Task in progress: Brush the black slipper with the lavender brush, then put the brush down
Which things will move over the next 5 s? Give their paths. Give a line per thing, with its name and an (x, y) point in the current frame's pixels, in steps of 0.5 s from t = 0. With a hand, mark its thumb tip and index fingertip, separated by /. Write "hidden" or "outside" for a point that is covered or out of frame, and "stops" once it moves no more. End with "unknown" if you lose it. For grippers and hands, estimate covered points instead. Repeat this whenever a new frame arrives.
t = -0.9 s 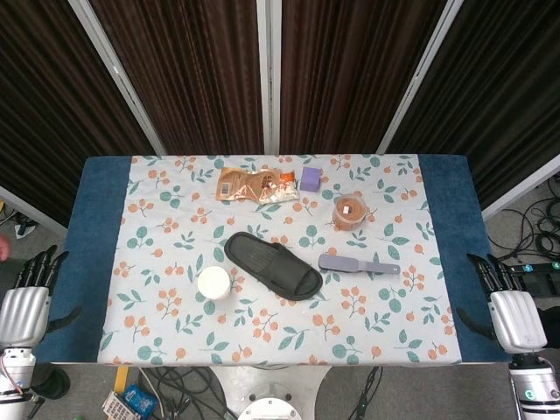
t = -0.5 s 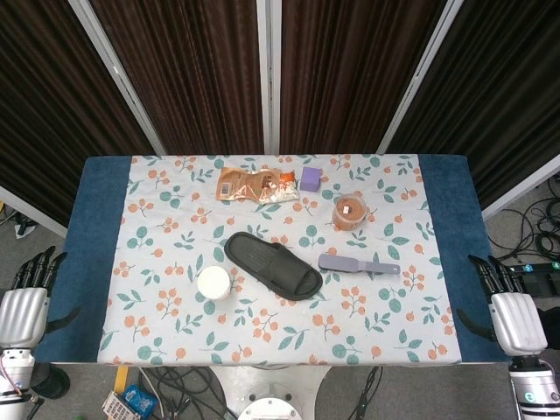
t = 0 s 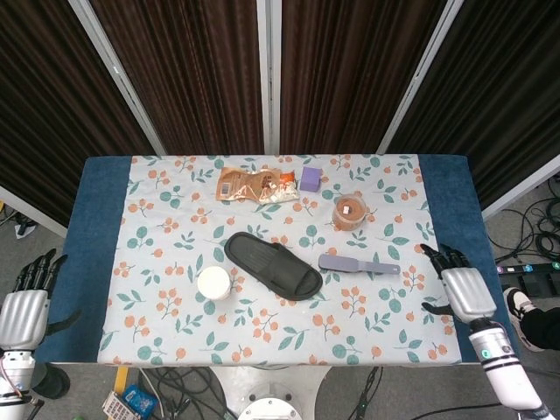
lavender brush: (358, 265) (358, 265) (358, 265) (357, 266) (355, 266) (353, 262) (353, 264) (375, 245) (372, 247) (371, 248) (367, 254)
left robot hand: (80, 311)/(67, 255) (81, 312)/(68, 255) (80, 312)/(66, 255) (78, 311)/(63, 255) (77, 310)/(61, 255) (76, 312)/(59, 256) (89, 303)/(79, 245) (165, 271)/(184, 216) (216, 256)/(252, 212) (226, 258)/(263, 221) (230, 265)/(266, 231)
right robot hand: (422, 304)/(421, 245) (385, 285)/(376, 250) (374, 285)/(369, 260) (366, 289)/(363, 261) (357, 285)/(359, 261) (360, 272)/(360, 260) (362, 272)/(359, 259) (386, 255)/(384, 240) (382, 257)/(379, 242) (380, 257)/(377, 242) (376, 263)/(372, 249)

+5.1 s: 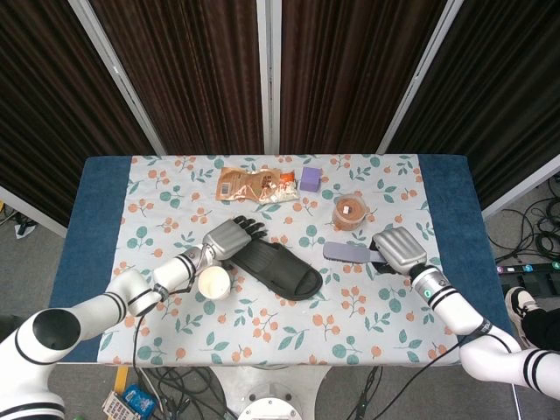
lavender brush: (366, 255) (341, 260) (320, 264) (320, 278) (311, 276) (311, 266) (305, 262) (325, 279) (370, 253) (359, 266) (360, 265)
left robot hand: (231, 266)/(267, 233) (231, 266)/(262, 237) (230, 265)/(260, 237) (229, 265)/(258, 237) (229, 265)/(258, 237) (229, 265)/(258, 237) (229, 265)/(259, 236) (229, 263)/(259, 234) (224, 247)/(268, 210) (202, 224)/(220, 169) (134, 228)/(138, 169)
right robot hand: (374, 264)/(371, 250) (349, 267)/(345, 253) (328, 271)/(322, 258) (329, 283)/(322, 271) (320, 282)/(312, 269) (321, 272)/(313, 259) (315, 270)/(306, 256) (334, 283)/(326, 272) (378, 262)/(375, 248) (371, 277)/(364, 259) (398, 273)/(386, 218)

